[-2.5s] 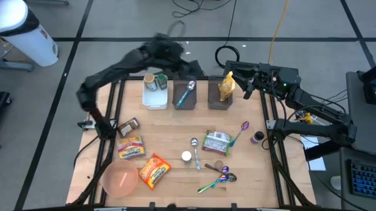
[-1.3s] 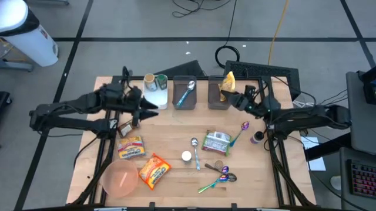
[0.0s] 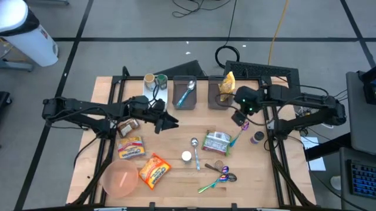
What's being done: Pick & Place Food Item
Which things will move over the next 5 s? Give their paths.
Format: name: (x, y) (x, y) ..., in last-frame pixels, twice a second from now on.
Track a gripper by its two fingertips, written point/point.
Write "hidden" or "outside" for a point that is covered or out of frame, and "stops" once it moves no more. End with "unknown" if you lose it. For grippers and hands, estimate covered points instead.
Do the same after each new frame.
iridescent purple spoon: (239, 134) (239, 134) (239, 134) (239, 134) (234, 124) (226, 109) (217, 94) (202, 86) (195, 81) stops
robot's left gripper: (179, 122)/(179, 126) (179, 119)/(179, 123) (179, 119)/(179, 123) (179, 119)/(180, 123) (179, 119)/(179, 123) (179, 118)/(180, 122) (181, 105)/(182, 109) (183, 84)/(187, 93) (188, 80)/(192, 88) (186, 75)/(191, 83) (187, 76)/(190, 80)
robot's right gripper: (234, 117)/(238, 113) (248, 123)/(252, 120) (247, 123)/(252, 121) (245, 125)/(250, 124) (245, 124)/(246, 123) (236, 108)/(236, 108) (226, 82)/(226, 82) (209, 77)/(209, 77) (206, 70)/(206, 70) stops

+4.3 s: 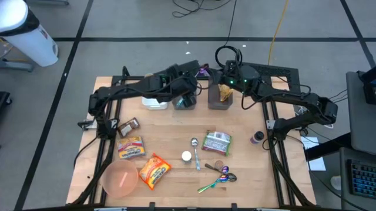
iridescent purple spoon: (195, 80) (195, 79) (194, 79) (194, 79) (194, 77) (191, 71) (188, 77) (188, 85) (187, 90) (186, 93) (187, 94)
robot's left gripper: (187, 77)/(192, 85) (187, 75)/(191, 81) (188, 78)/(189, 79) (189, 79)/(190, 80) (190, 79)/(190, 79) (188, 76)/(188, 76) (184, 84)/(184, 84) (185, 91)/(185, 91) (185, 94)/(185, 94) (185, 97)/(185, 97) (184, 98)/(184, 98)
robot's right gripper: (206, 69)/(206, 69) (205, 69)/(205, 69) (205, 69)/(205, 69) (205, 69)/(205, 69) (206, 65)/(208, 64) (219, 54)/(221, 52) (221, 58)/(222, 57) (220, 61)/(221, 60) (218, 66)/(220, 65) stops

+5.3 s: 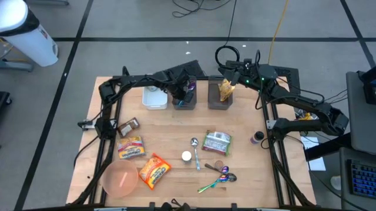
robot's left gripper: (184, 99)/(184, 99) (184, 100)/(184, 100) (184, 99)/(184, 99) (184, 98)/(184, 99) (183, 98)/(186, 99) (191, 93)/(195, 94) (187, 83)/(190, 86) (161, 79)/(163, 83) (155, 103)/(157, 107) (174, 108)/(175, 111) (181, 110)/(180, 114)
robot's right gripper: (218, 68)/(220, 67) (218, 68)/(220, 67) (218, 68)/(220, 67) (218, 68)/(220, 67) (218, 68)/(220, 67) (218, 68)/(220, 67) (217, 71)/(218, 70) (215, 74)/(216, 73) (208, 81)/(211, 80) (197, 97)/(198, 95) (223, 89)/(218, 82)

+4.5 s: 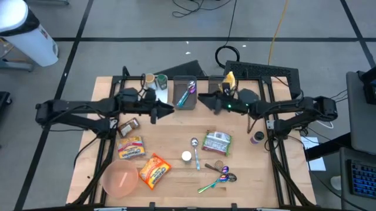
robot's left gripper: (174, 108)/(175, 111) (181, 110)/(180, 114) (181, 102)/(180, 106) (181, 105)/(180, 108) (180, 112)/(179, 115) (180, 112)/(179, 116) (180, 112)/(179, 115) (180, 114)/(179, 117) (180, 117)/(179, 121) stops
robot's right gripper: (197, 97)/(198, 95) (223, 89)/(218, 82) (220, 98)/(221, 87) (223, 131)/(227, 125) (224, 148)/(230, 145) (227, 148)/(234, 147) (223, 150)/(230, 149) (223, 152)/(231, 151) (222, 153)/(230, 152) (224, 153)/(227, 153) (225, 154)/(225, 154)

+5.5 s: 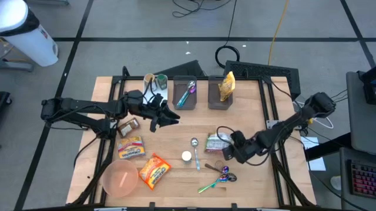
green snack pouch: (219, 143) (218, 137) (216, 127) (211, 115) (206, 103) (199, 100) stops
robot's left gripper: (180, 118)/(179, 122) (180, 119)/(179, 123) (183, 113)/(182, 117) (196, 114)/(195, 121) (199, 109)/(199, 117) (197, 101)/(198, 108) (195, 98)/(196, 105) (194, 95)/(196, 102) (194, 97)/(195, 100) stops
robot's right gripper: (226, 151)/(226, 151) (223, 142)/(223, 142) (220, 128)/(220, 128) (215, 116)/(215, 116) (206, 104)/(206, 104) (199, 100)/(199, 100) (196, 98)/(196, 98) stops

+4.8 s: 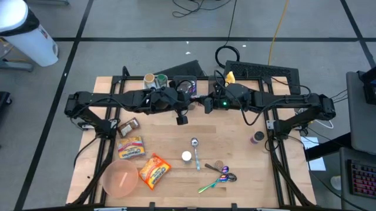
green snack pouch: (196, 101) (196, 100) (197, 100) (198, 103) (199, 108) (199, 108) (199, 107) (199, 107) (202, 106) (209, 94) (216, 83)
robot's left gripper: (195, 99)/(195, 99) (195, 99)/(195, 99) (194, 101)/(194, 101) (193, 100)/(193, 100) (194, 99)/(194, 99) (195, 98)/(195, 98) (195, 98)/(195, 98) (195, 97)/(195, 98) (192, 88)/(195, 94) (185, 77)/(190, 83) (180, 69)/(184, 76)
robot's right gripper: (196, 99)/(196, 99) (193, 97)/(194, 96) (192, 94)/(194, 91) (194, 97)/(195, 92) (205, 104)/(207, 98) (203, 106)/(205, 100) (201, 106)/(203, 103) (202, 105)/(202, 105) (203, 104)/(203, 104) (209, 92)/(209, 92) (218, 77)/(218, 77)

